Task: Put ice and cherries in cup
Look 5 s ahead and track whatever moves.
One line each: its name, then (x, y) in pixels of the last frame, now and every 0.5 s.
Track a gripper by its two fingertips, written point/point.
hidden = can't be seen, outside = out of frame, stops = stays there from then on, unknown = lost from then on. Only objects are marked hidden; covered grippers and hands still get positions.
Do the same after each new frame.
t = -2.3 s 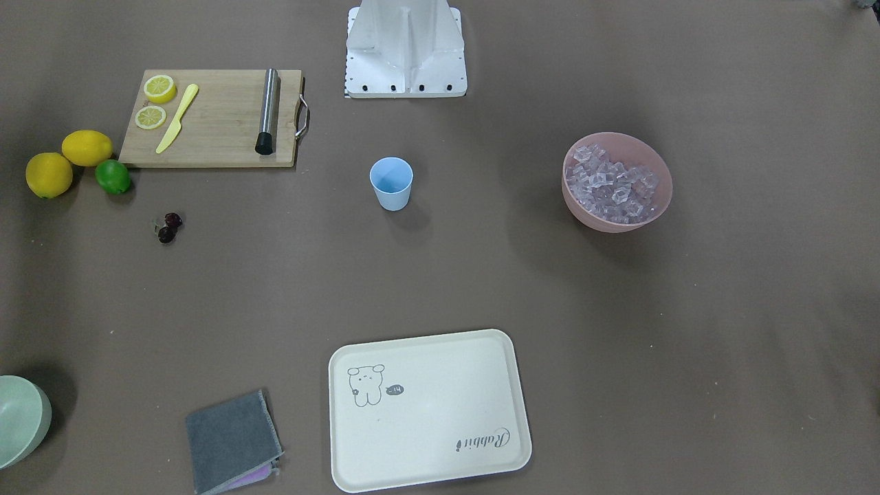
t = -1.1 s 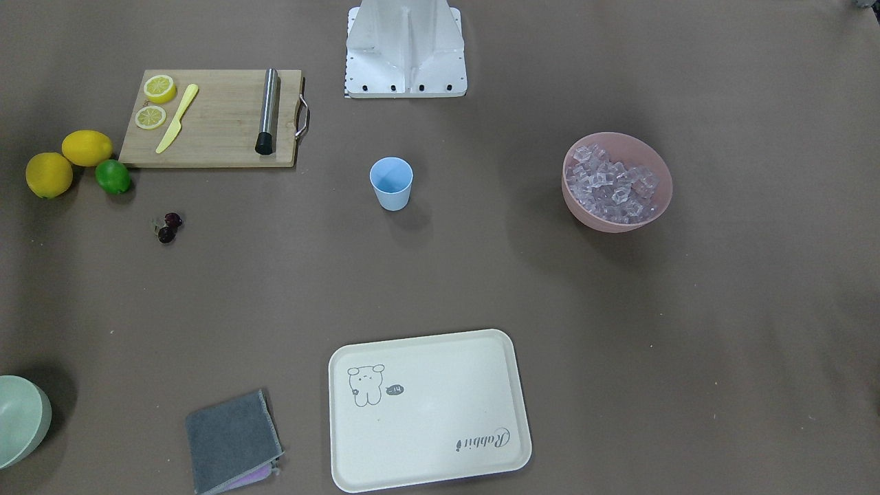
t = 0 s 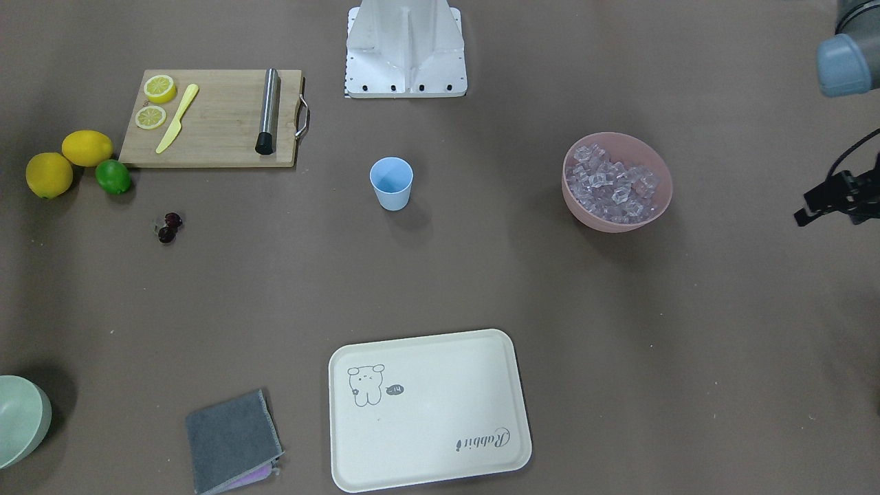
robot's left gripper: (852, 219)/(801, 220) (697, 211)/(651, 217) (650, 184)/(607, 192) (640, 171)/(598, 179) (626, 160)/(585, 167) (620, 156)/(581, 168) (613, 160)/(577, 174) (602, 158)/(566, 171) (598, 159)/(565, 172) (589, 164)/(571, 171) (594, 165)/(576, 172)

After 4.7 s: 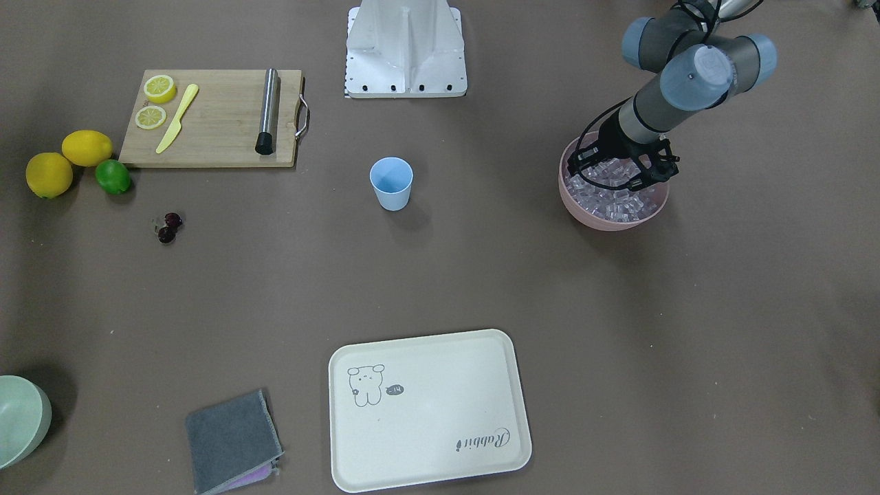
clear ice cube: (584, 176) (585, 177) (586, 179) (584, 181) (562, 186) (546, 193) (552, 208) (559, 224) (746, 258) (790, 261) (661, 230)
robot's left gripper: (590, 164)/(572, 171) (598, 166)/(580, 173) (606, 173)/(587, 180) (583, 171)/(563, 175) (545, 171)/(523, 172) (544, 182)/(522, 185) (527, 179)/(506, 183) (551, 207)/(530, 213) (712, 262)/(698, 275) (878, 256)/(879, 270) (736, 240)/(725, 249)

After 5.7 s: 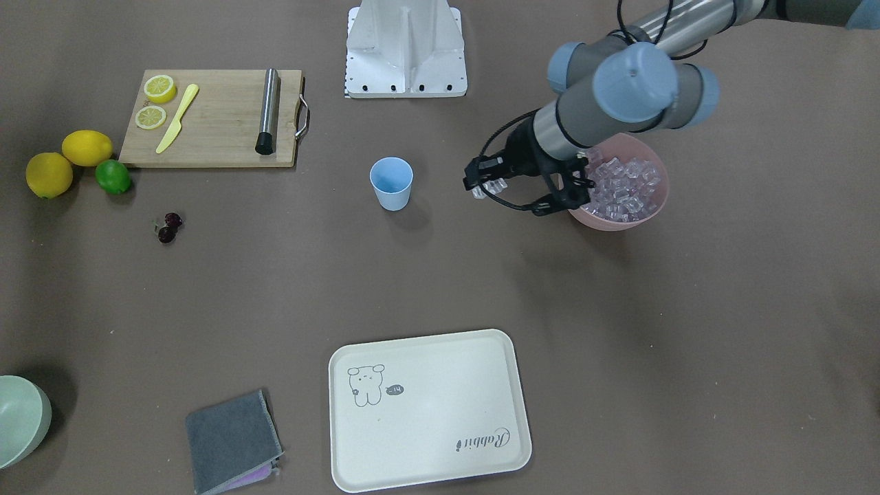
clear ice cube: (487, 187) (450, 175) (412, 163) (392, 157) hidden hidden hidden hidden hidden hidden hidden
robot's left gripper: (492, 182)/(471, 186) (429, 159)/(408, 161) (397, 153)/(376, 156) (393, 151)/(371, 154) (407, 149)/(367, 154) (474, 192)/(435, 201) (598, 223)/(558, 231) (666, 198)/(620, 202) (632, 166)/(587, 169) (634, 155)/(592, 157) (647, 166)/(604, 166)

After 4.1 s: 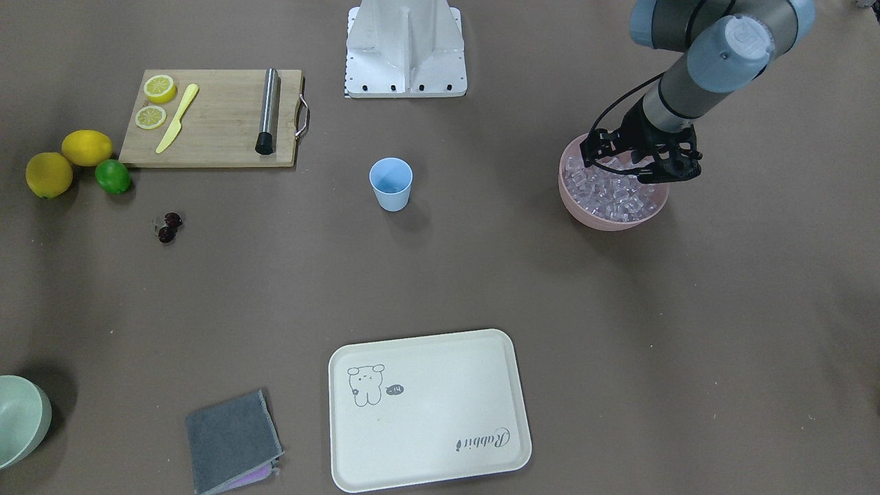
robot's left gripper: (631, 159)/(588, 162) (636, 158)/(594, 159) (648, 167)/(605, 167) (651, 169)/(607, 168) (654, 174)/(610, 170) (643, 177)/(601, 172) (645, 181)/(602, 174) (652, 181)/(609, 173) (649, 175)/(606, 168) (647, 176)/(606, 170) (637, 176)/(611, 171)

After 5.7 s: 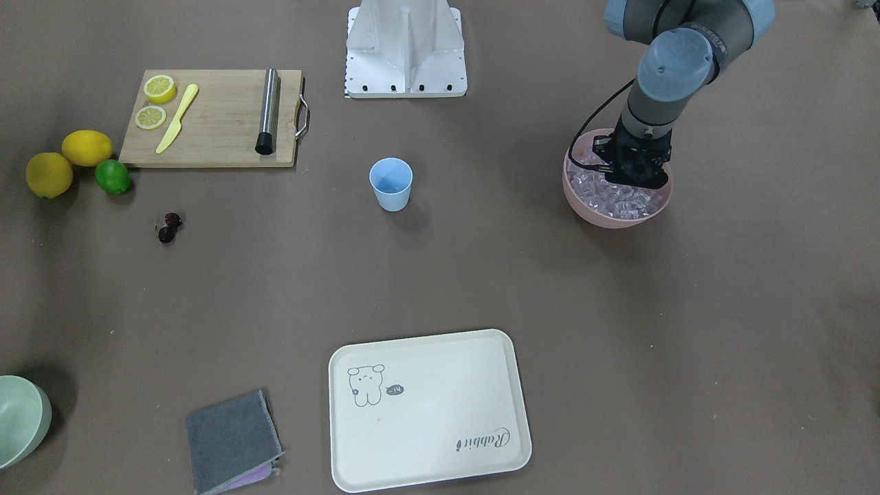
robot's left gripper: (621, 170)/(620, 170) (625, 163)/(613, 161) (641, 168)/(613, 153) (647, 182)/(624, 155) (655, 189)/(628, 154) (657, 188)/(630, 154) (658, 189)/(631, 154) (653, 187)/(626, 153) (649, 182)/(631, 159) (643, 173)/(636, 165) (636, 170)/(630, 162)

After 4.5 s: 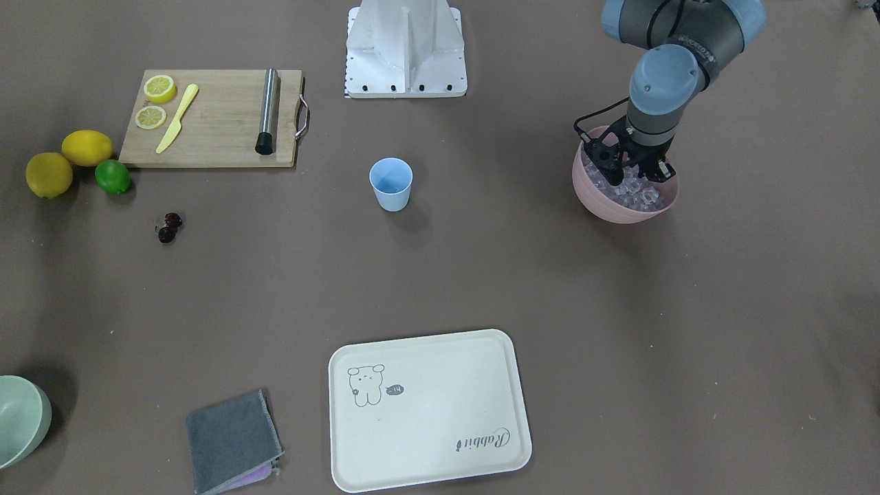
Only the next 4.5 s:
robot's left gripper: (642, 173)/(636, 165) (636, 170)/(630, 162) (633, 166)/(625, 158) (596, 164)/(585, 159) (522, 179)/(511, 178) (479, 169)/(469, 171) (425, 151)/(416, 154) (399, 154)/(390, 157) (396, 166)/(386, 169) (402, 167)/(383, 172)

